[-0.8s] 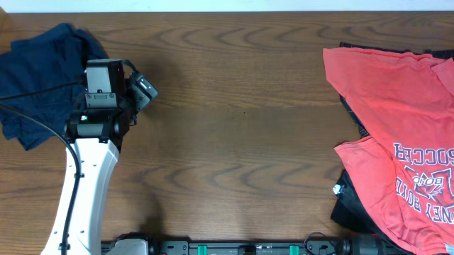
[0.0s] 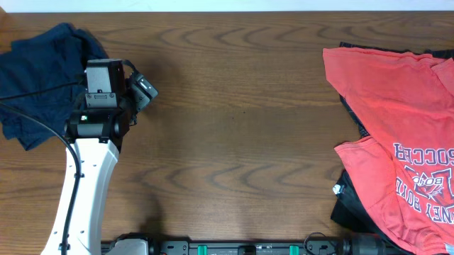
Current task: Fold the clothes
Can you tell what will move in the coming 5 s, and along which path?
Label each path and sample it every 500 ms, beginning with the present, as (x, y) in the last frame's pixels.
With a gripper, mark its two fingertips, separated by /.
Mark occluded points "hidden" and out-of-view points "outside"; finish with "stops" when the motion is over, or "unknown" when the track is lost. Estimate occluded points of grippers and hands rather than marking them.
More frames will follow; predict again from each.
robot's left gripper: (117, 107)/(145, 82) (117, 107)/(144, 82) (117, 107)/(144, 82) (117, 107)/(144, 82) (117, 107)/(144, 82) (117, 107)/(144, 82) (113, 104)/(144, 83) (87, 65)/(133, 65) (82, 112)/(131, 112) (113, 146)/(153, 147) (119, 148)/(157, 150)
robot's right gripper: outside (382, 145)/(441, 144) (341, 146)/(384, 140) (325, 154)/(362, 149) stops

